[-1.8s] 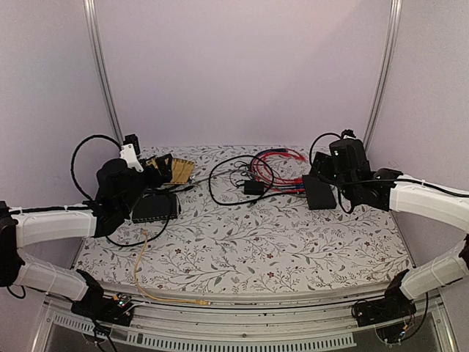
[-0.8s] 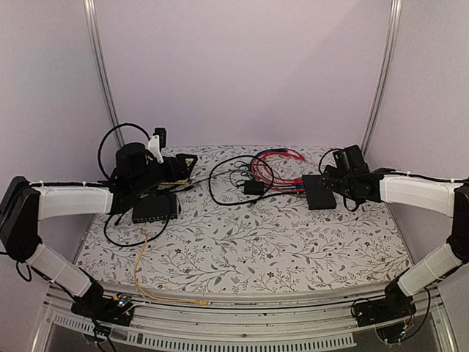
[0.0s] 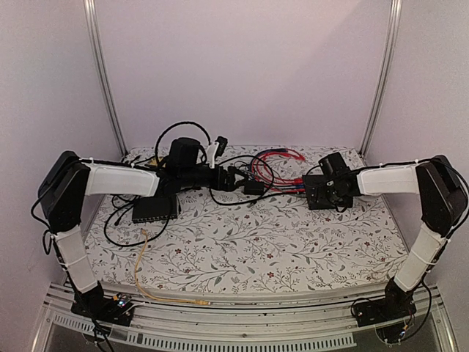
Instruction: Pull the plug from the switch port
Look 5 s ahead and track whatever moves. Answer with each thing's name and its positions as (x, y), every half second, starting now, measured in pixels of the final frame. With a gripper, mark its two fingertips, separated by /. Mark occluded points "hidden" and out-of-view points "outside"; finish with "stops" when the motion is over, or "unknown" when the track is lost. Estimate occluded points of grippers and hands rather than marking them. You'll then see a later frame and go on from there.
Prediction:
robot's left gripper: (230, 176)/(248, 179) (233, 176)/(250, 180) (239, 177)/(256, 180) (257, 194)/(274, 199) (257, 182)/(277, 193) (256, 182)/(274, 199) (254, 178)/(271, 198) (261, 169)/(278, 188) (258, 174)/(275, 194) (259, 167)/(277, 187) (259, 169)/(277, 189)
robot's right gripper: (315, 196)/(341, 200) (309, 200)/(335, 198) (314, 194)/(339, 194) (315, 189)/(339, 193) (317, 188)/(341, 196) (318, 188)/(341, 197) (323, 184)/(344, 196) (323, 170)/(333, 185) (328, 166)/(332, 179) (334, 172)/(337, 185) (330, 170)/(333, 182)

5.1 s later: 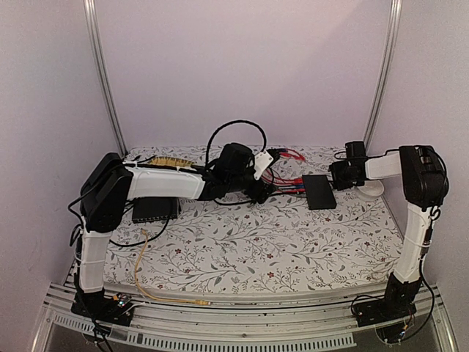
black network switch: (319, 191) (319, 191) (319, 191) (319, 191) (316, 193) (310, 195) (300, 201) (287, 209) (284, 212) stops
red and blue cable bundle: (276, 172) (276, 172) (276, 172) (276, 172) (273, 173) (267, 177) (256, 182) (242, 189) (237, 192) stops
black ethernet cable: (242, 183) (242, 183) (242, 183) (242, 183) (239, 186) (235, 191) (227, 198) (217, 207) (215, 210) (214, 213) (213, 216)
black power adapter: hidden (254, 188) (254, 188) (254, 188) (249, 190) (242, 194) (238, 197) hidden hidden hidden hidden
robot's left gripper: (259, 169)/(277, 189) (253, 163)/(272, 183) (249, 150)/(271, 170) (244, 147)/(266, 167) (241, 145)/(264, 165) (236, 164)/(259, 182) (233, 189)/(255, 205) (241, 211)/(261, 226) (245, 224)/(266, 232) (249, 229)/(270, 235) (249, 230)/(269, 234)
robot's right gripper: (330, 171)/(332, 182) (329, 172)/(332, 183) (330, 172)/(333, 182) (330, 178)/(332, 183) (329, 179)/(330, 180) (324, 179)/(324, 180) (309, 186)/(309, 187) (294, 196)/(295, 198) (293, 196)/(294, 198) (292, 197)/(293, 199) (289, 194)/(296, 203)

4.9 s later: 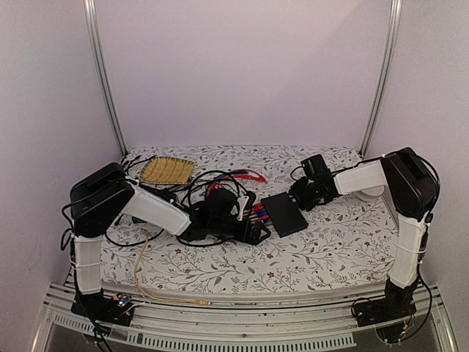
black network switch: (284, 214) (287, 214) (289, 215) (291, 215) (289, 215) (287, 217) (284, 219) (281, 221) stops
black ethernet cable: (213, 216) (213, 217) (213, 219) (212, 221) (210, 221) (208, 221) (207, 221) stops
robot's left gripper: (249, 230)/(269, 234) (250, 231)/(270, 235) (259, 233)/(280, 235) (255, 241)/(276, 242) (244, 223)/(269, 226) (257, 231)/(281, 238) (257, 240)/(280, 243) (252, 240)/(273, 229) (251, 244)/(262, 220) (252, 239)/(257, 214) (257, 232)/(261, 210)
robot's right gripper: (289, 194)/(295, 203) (292, 201)/(302, 208) (299, 210)/(309, 214) (299, 214)/(310, 217) (296, 217)/(306, 219) (293, 220)/(303, 223) (292, 223)/(301, 227) (290, 222)/(299, 226) (287, 224)/(295, 229) stops

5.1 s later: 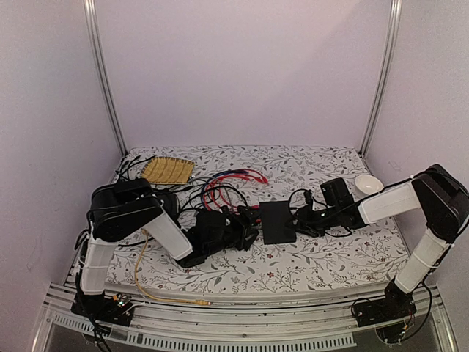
robot's left gripper: (256, 232)/(261, 210) (255, 228)/(260, 212) (247, 232)/(257, 211) (249, 231)/(256, 206) (250, 226)/(255, 204) (250, 223)/(258, 204) stops
robot's right gripper: (285, 225)/(294, 230) (283, 223)/(291, 228) (283, 223)/(291, 228) (283, 224)/(291, 228) (284, 226)/(291, 231) (283, 227)/(291, 232) (283, 227)/(291, 233) (285, 230)/(293, 237) (286, 230)/(293, 238) (285, 229)/(291, 239) (284, 227)/(288, 238)

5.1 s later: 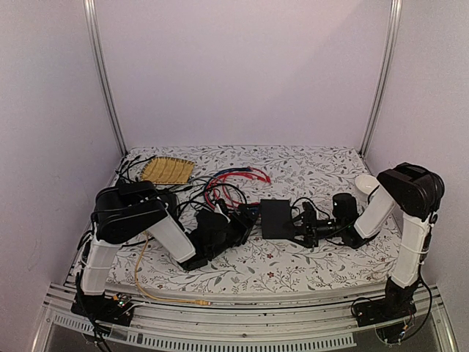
black network switch: (277, 219) (276, 219) (276, 218) (276, 216) (273, 207) (265, 206) (260, 206) (258, 204) (257, 202) stops
red and blue cable bundle: (232, 191) (232, 191) (232, 191) (232, 191) (231, 189) (224, 191) (219, 193) (218, 193) (217, 192) (216, 190) (213, 189)
black ethernet cable: (202, 221) (202, 221) (202, 221) (202, 221) (201, 218) (196, 218) (191, 218) (190, 217) stops
robot's left gripper: (252, 223)/(260, 206) (252, 224)/(260, 207) (251, 227)/(258, 210) (255, 232)/(261, 218) (250, 234)/(255, 221) (248, 229)/(253, 216) (255, 225)/(257, 214) (254, 223)/(256, 215) (255, 217)/(256, 212) stops
robot's right gripper: (284, 226)/(287, 238) (284, 228)/(285, 235) (284, 227)/(285, 233) (284, 225)/(285, 231) (281, 214)/(282, 220) (273, 215)/(274, 220) (268, 216)/(269, 221) stops

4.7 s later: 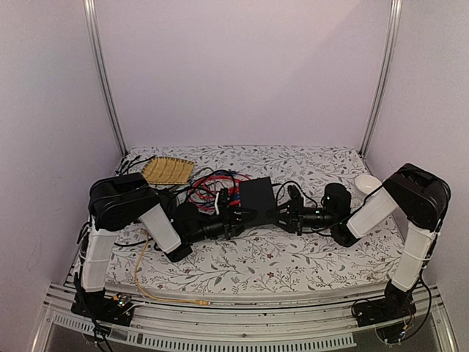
black network switch: (258, 202) (254, 199) (251, 200) (253, 200) (256, 203) (262, 207) (265, 207) stops
red and blue cable bundle: (215, 190) (210, 188) (206, 189) (209, 187) (217, 186) (226, 185) (230, 185) stops
black ethernet cable: (189, 216) (187, 213) (185, 213) (186, 212) (189, 210) (193, 207) (195, 206) stops
robot's left gripper: (255, 217)/(256, 212) (250, 214)/(251, 210) (247, 215)/(248, 211) (248, 215)/(248, 212) (251, 219)/(251, 215) (255, 223)/(254, 220) (256, 225)/(256, 222) (258, 223)/(258, 220) stops
robot's right gripper: (267, 215)/(267, 220) (270, 216)/(271, 222) (273, 222)/(275, 227) (280, 214)/(283, 219) (292, 190)/(296, 196) (292, 191)/(296, 195) (292, 195)/(295, 198) (292, 196)/(295, 199) (291, 196)/(293, 199) stops

